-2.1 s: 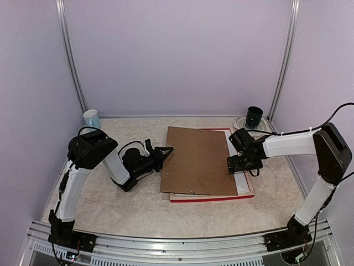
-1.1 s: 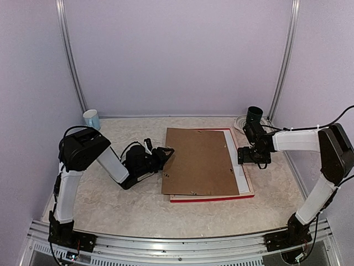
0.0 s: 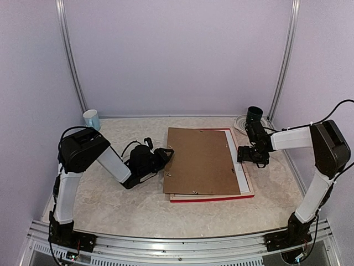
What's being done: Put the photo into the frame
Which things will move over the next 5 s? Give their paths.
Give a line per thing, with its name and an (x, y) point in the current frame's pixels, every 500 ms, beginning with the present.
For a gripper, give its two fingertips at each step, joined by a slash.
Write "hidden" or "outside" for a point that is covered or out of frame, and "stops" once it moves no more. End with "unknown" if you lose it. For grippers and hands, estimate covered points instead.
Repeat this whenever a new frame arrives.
brown backing board: (199, 162) (200, 163) (200, 163) (201, 163) (201, 163) (205, 162) (205, 163) (207, 161) (209, 159) stops
robot's left gripper: (169, 156)/(172, 152) (166, 157)/(170, 153) (168, 159)/(171, 156) (169, 160)/(171, 158) (170, 159)/(170, 159) (173, 156)/(174, 155) (173, 157)/(174, 156) (172, 156)/(173, 156) (177, 150)/(177, 150) (178, 155)/(179, 154) (178, 157)/(182, 153)
robot's right gripper: (240, 158)/(259, 160) (239, 159)/(258, 161) (238, 160)/(257, 162) (238, 160)/(257, 162) (238, 160)/(256, 162) (240, 156)/(258, 159) (243, 152)/(261, 157) (242, 153)/(259, 158) (240, 156)/(258, 161) (239, 156)/(257, 161) (232, 156)/(249, 162)

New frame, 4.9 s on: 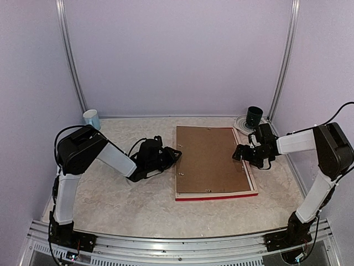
robot's left gripper: (178, 157)/(181, 154) (180, 155)/(185, 151) (181, 157)/(189, 153) (178, 156)/(191, 152) (174, 152)/(189, 147) (167, 153)/(181, 150) (171, 156)/(185, 155) (171, 157)/(184, 157) (163, 147)/(177, 145) (168, 129)/(182, 127) (167, 145)/(181, 144)
robot's right gripper: (233, 156)/(250, 162) (232, 155)/(248, 162) (232, 155)/(248, 162) (232, 155)/(248, 162) (234, 155)/(250, 161) (237, 154)/(254, 160) (234, 155)/(253, 157) (233, 155)/(253, 155) (233, 151)/(252, 151) (228, 139)/(247, 139) (215, 129)/(233, 128)

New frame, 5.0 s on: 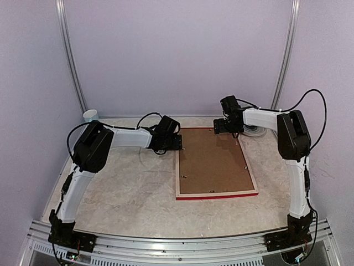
robot's right gripper: (216, 130)/(234, 129) (208, 134)/(225, 132) (209, 136)/(227, 133) (214, 152)/(233, 146) (227, 155)/(246, 152) (230, 155)/(247, 157) stops

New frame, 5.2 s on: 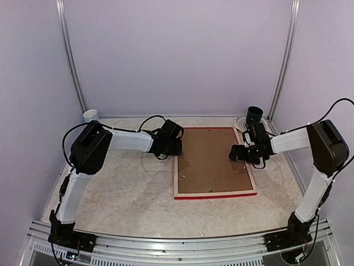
robot's left gripper: (171, 148)/(179, 149) (171, 149)/(179, 149) (171, 149)/(179, 149) (172, 149)/(178, 149) (172, 149)/(175, 149) (172, 149)/(175, 149) (171, 149)/(175, 149) (158, 143)/(175, 142) (154, 161)/(175, 162) (158, 172)/(179, 175) (162, 174)/(178, 177)

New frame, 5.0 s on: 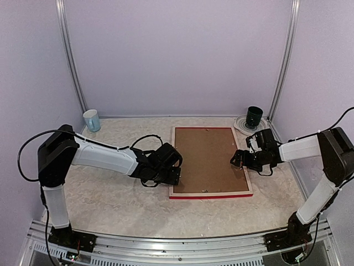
robot's left gripper: (162, 174)/(178, 177) (167, 173)/(181, 176) (167, 174)/(180, 177) (167, 174)/(177, 176) (167, 174)/(177, 176) (168, 174)/(179, 176) (168, 172)/(178, 174) (169, 172)/(176, 174) (170, 172)/(175, 173) (166, 171)/(175, 172) (169, 171)/(175, 172)

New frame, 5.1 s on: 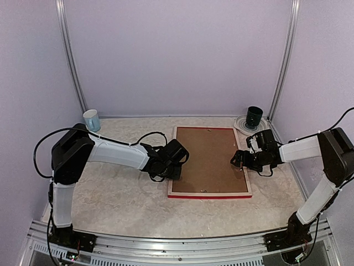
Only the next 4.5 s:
brown backing board: (207, 161) (207, 161) (204, 163) (202, 165) (201, 167) stops
red wooden picture frame: (207, 163) (207, 163) (204, 166) (202, 167) (201, 169) stops
robot's left gripper: (169, 171)/(175, 172) (169, 171)/(175, 172) (163, 173)/(169, 174) (156, 178)/(166, 179) (144, 161)/(162, 162) (151, 153)/(170, 154) (155, 162)/(166, 163) (158, 164)/(167, 165) stops
robot's right gripper: (231, 161)/(248, 166) (232, 161)/(248, 166) (233, 160)/(249, 165) (234, 157)/(250, 161) (228, 140)/(245, 144) (225, 147)/(244, 148) stops

